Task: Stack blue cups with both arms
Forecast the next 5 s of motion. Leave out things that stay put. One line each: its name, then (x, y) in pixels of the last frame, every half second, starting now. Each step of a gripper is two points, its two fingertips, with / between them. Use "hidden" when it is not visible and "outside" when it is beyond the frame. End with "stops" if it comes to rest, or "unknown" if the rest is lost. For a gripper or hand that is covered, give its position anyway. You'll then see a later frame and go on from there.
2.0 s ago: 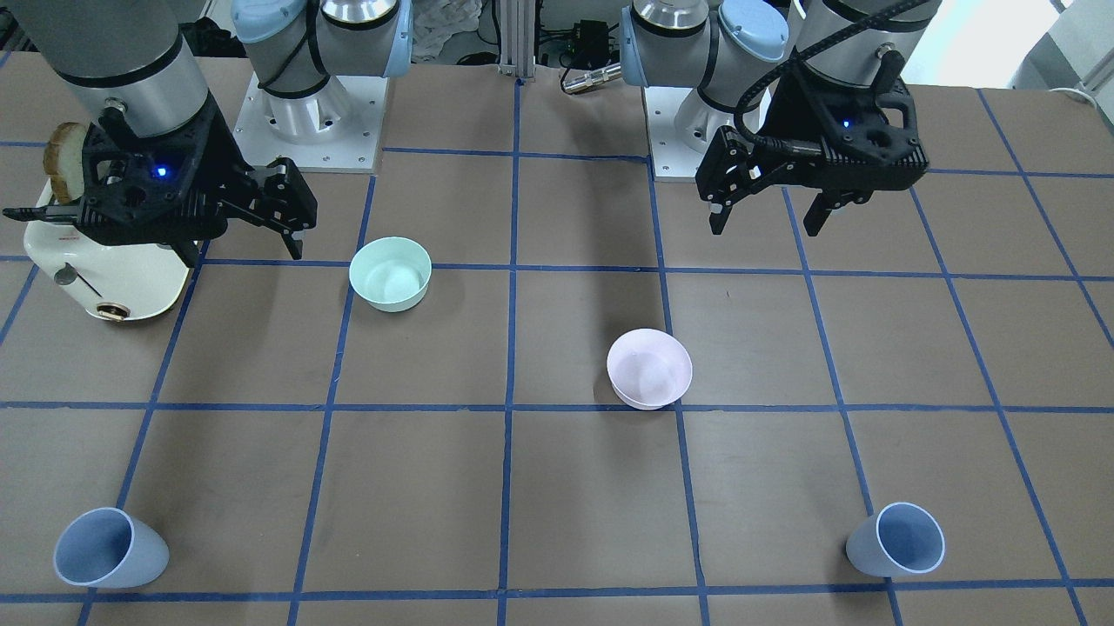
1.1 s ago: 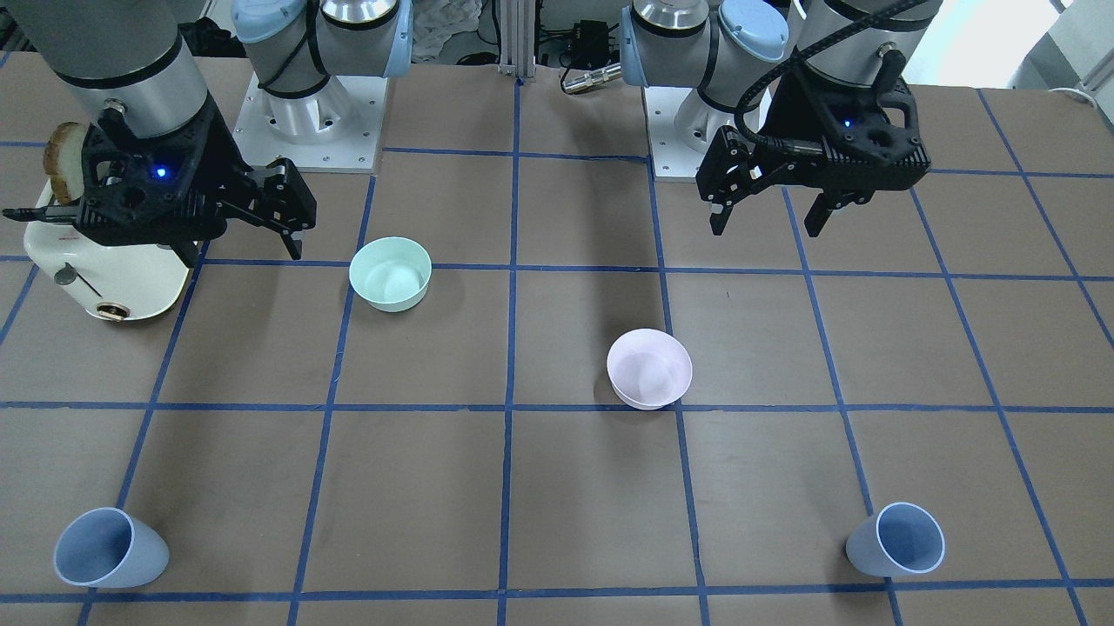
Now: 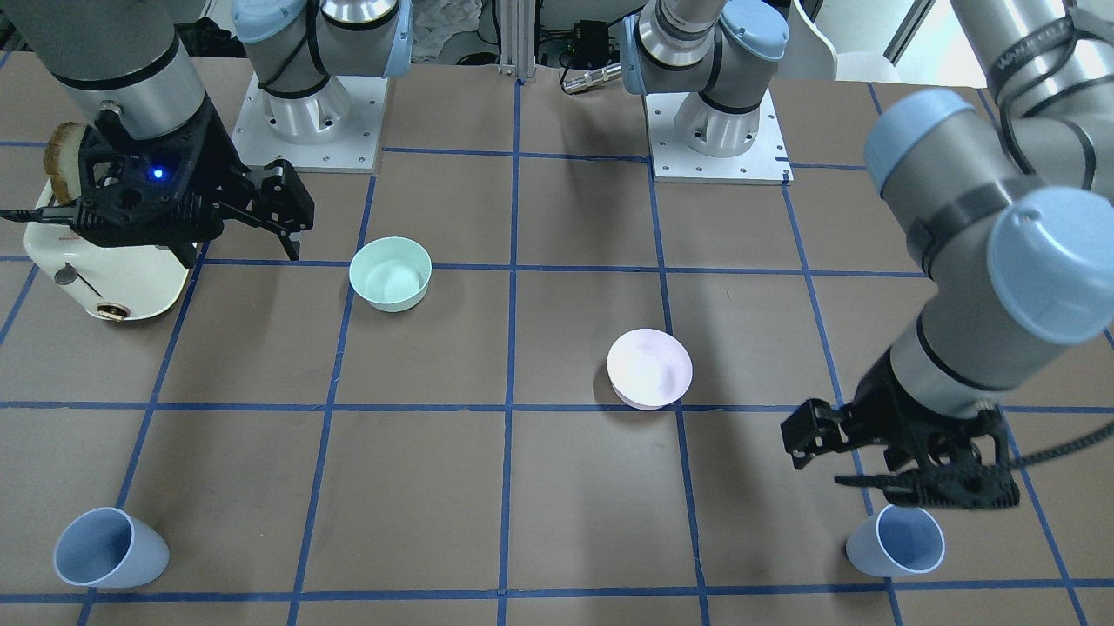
blue cup: (895, 541) (895, 541) (895, 541) (880, 542) (862, 544) (772, 512) (645, 463) (519, 414) (511, 403) (506, 400) (503, 398)
robot's left gripper: (877, 454)/(791, 452) (912, 540)/(833, 534) (909, 538)/(835, 533) (875, 536)/(857, 535) (868, 534)/(865, 534) (686, 524)/(683, 523) (502, 458)/(499, 458) (483, 401)/(480, 400) (483, 389)/(480, 389) (499, 393)/(467, 388) (578, 332)/(492, 325)
robot's right gripper: (293, 254)/(198, 261) (294, 255)/(199, 262) (294, 255)/(199, 262) (294, 256)/(200, 262) (288, 257)/(193, 263) (217, 278)/(121, 280) (95, 363)/outside (30, 507)/outside (59, 563)/outside (89, 554)/(7, 560) (95, 550)/(37, 555)

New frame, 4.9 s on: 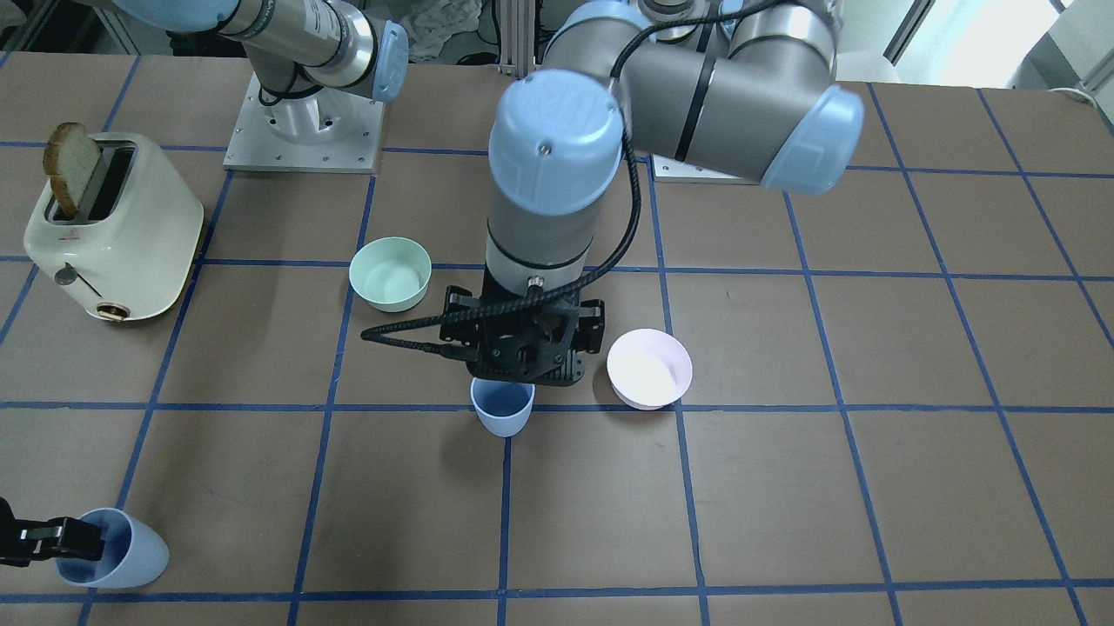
blue cup: (110, 548) (112, 545) (183, 501) (291, 434) (407, 403) (508, 376) stops
robot's left gripper: (555, 359)/(478, 352) (654, 219)/(568, 217) (719, 212)/(637, 211) (786, 230)/(700, 225) (794, 234)/(707, 228) stops
robot's right gripper: (97, 549)/(30, 554) (82, 549)/(68, 550) (81, 528)/(77, 529) (256, 435)/(251, 435) (431, 367)/(427, 367) (475, 368)/(472, 368) (472, 371)/(468, 371) (471, 368)/(467, 368) (469, 368)/(466, 368) (470, 368)/(466, 367) (478, 370)/(452, 368)

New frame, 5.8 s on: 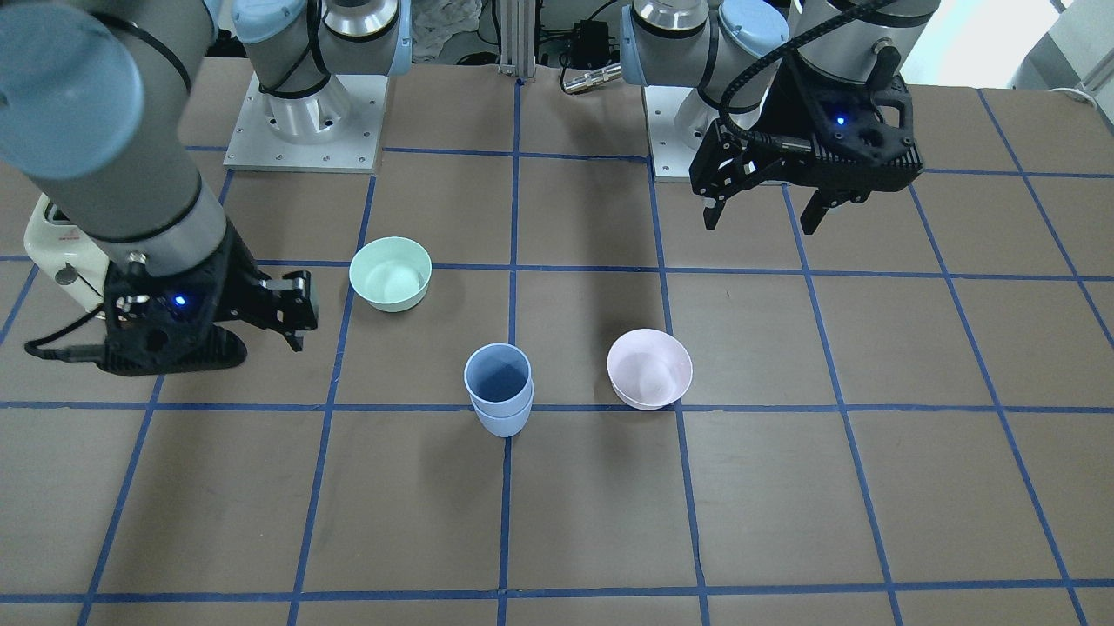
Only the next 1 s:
robot's right gripper: (300, 343)/(232, 348) (284, 249)/(186, 262) (282, 247)/(183, 261)

